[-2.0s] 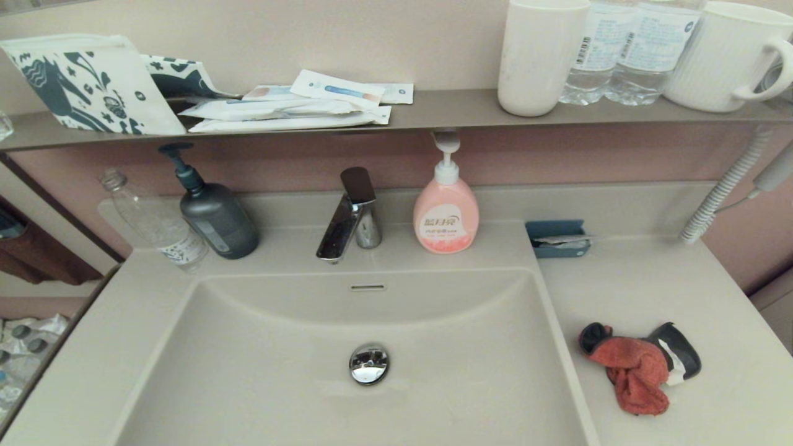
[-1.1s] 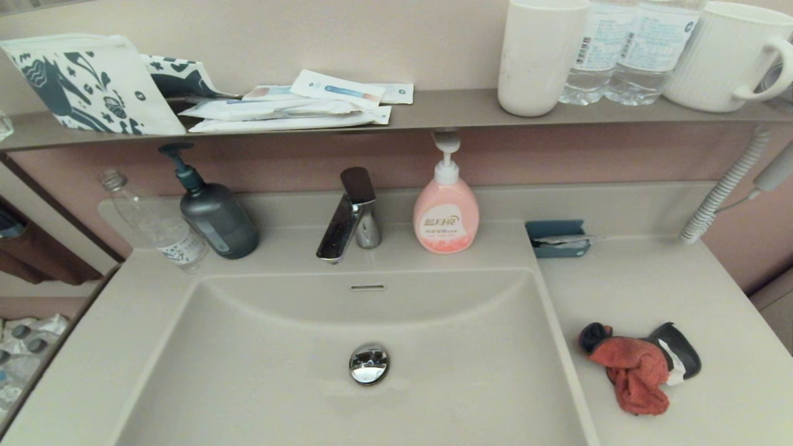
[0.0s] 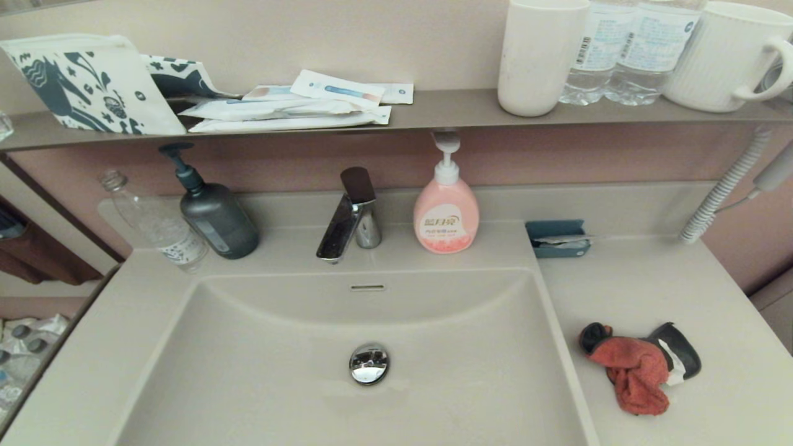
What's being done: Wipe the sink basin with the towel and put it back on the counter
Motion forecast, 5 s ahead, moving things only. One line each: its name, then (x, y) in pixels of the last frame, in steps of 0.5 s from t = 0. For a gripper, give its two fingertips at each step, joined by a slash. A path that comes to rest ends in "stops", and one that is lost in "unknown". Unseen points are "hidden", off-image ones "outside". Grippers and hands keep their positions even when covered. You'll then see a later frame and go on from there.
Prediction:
left gripper: outside (101, 379)/(95, 373) (193, 280)/(187, 274) (274, 250)/(268, 244) (335, 225)/(330, 219) (358, 214)/(352, 208) (365, 204)/(359, 199) (359, 198)/(353, 193) (355, 191)/(348, 186) (356, 186)/(350, 181) (357, 180)/(351, 175)

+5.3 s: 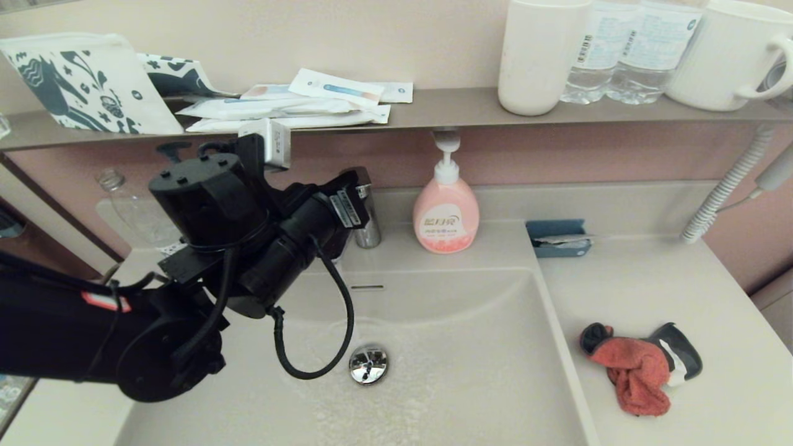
left gripper: (358, 176)/(352, 171) (327, 186)/(320, 180) (295, 197)/(289, 190) (160, 253)/(152, 245) outside outside outside outside outside outside outside

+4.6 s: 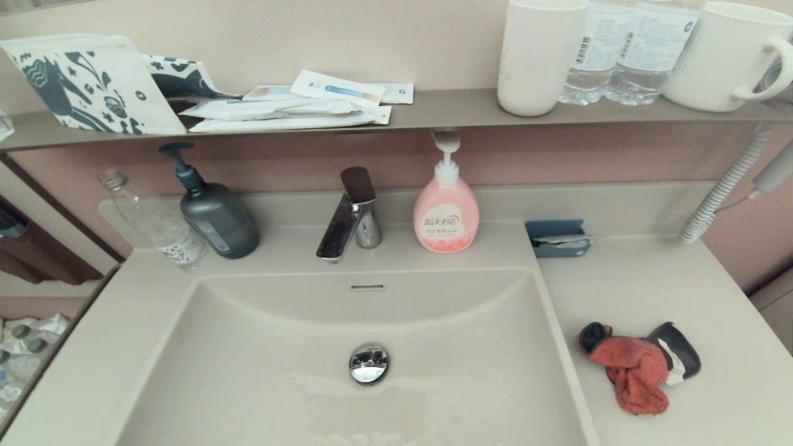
red towel with dark trim: (638, 364) (638, 364) (638, 364) (638, 364) (632, 363) (625, 360) (626, 351) (586, 338) (546, 325) (506, 359) (476, 397)
right gripper: outside (762, 359)/(763, 353) (698, 379)/(701, 373) (660, 394)/(667, 386) (617, 379)/(638, 347) (611, 377)/(629, 352) (626, 359)/(631, 352) (585, 344)/(590, 337) (544, 329)/(549, 322) (502, 362)/(508, 355) (468, 405)/(475, 395)

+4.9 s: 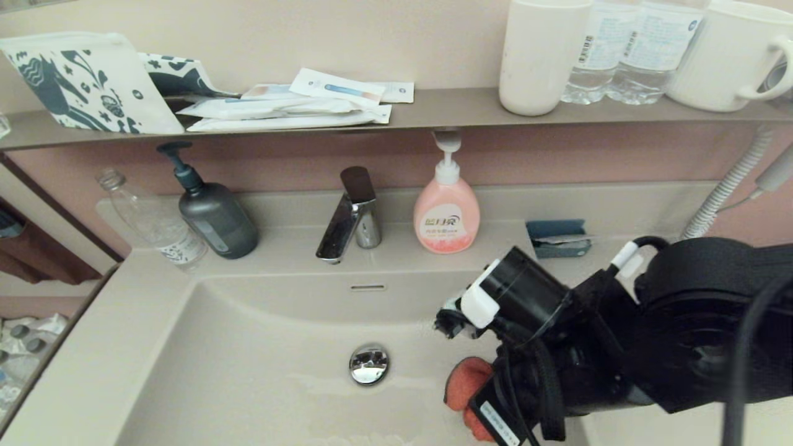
red towel with dark trim: (480, 394) (454, 414) hidden hidden hidden hidden hidden hidden (411, 434) hidden hidden
right gripper: (471, 403)/(478, 393) (445, 421)/(454, 412) (420, 437)/(429, 429) (387, 445)/(399, 439) (362, 444)/(374, 439) (352, 441)/(364, 436) (342, 437)/(355, 432) (357, 436)/(369, 430) (398, 437)/(410, 430) (396, 439)/(408, 432) (387, 442)/(399, 435)

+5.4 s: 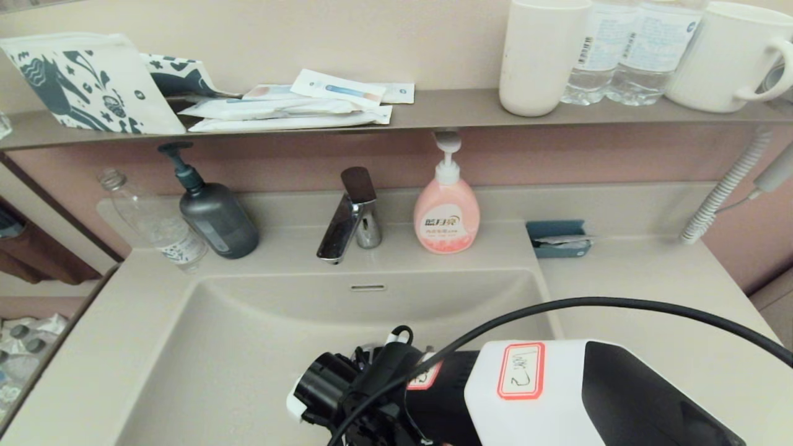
red towel with dark trim: hidden hidden hidden hidden hidden (411, 423) (399, 437) hidden hidden hidden (330, 384)
right gripper: (380, 444)/(393, 437) (364, 439)/(376, 434) (347, 435)/(360, 430) (361, 429)/(373, 423) (396, 421)/(407, 414) (403, 427)/(414, 420) (372, 440)/(384, 435) (330, 438)/(343, 434) (312, 421)/(325, 418) (316, 401)/(329, 397) (323, 382)/(336, 378)

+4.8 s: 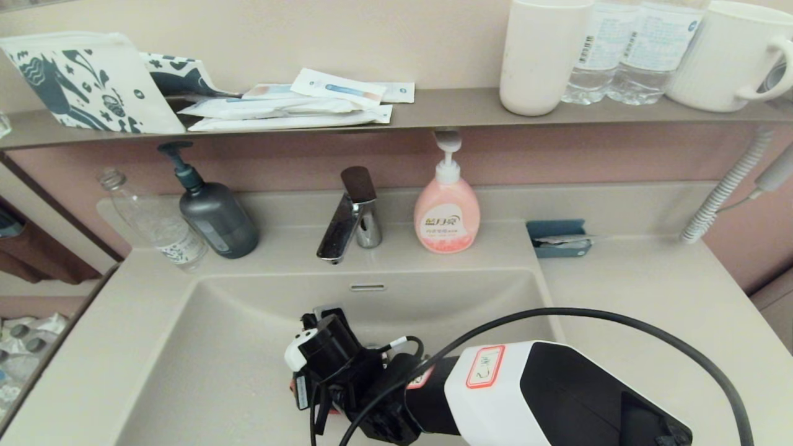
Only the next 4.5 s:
red towel with dark trim: (325, 391) (338, 374) (354, 368) (359, 353) (389, 348) (417, 349) (432, 351) (391, 353) (362, 352) (366, 347)
right gripper: (318, 389)/(331, 385) (331, 372)/(343, 369) (346, 365)/(358, 362) (355, 354)/(367, 350) (386, 349)/(398, 345) (412, 347)/(425, 344) (425, 348)/(437, 345) (384, 350)/(396, 348) (353, 350)/(366, 347) (360, 343)/(372, 341)

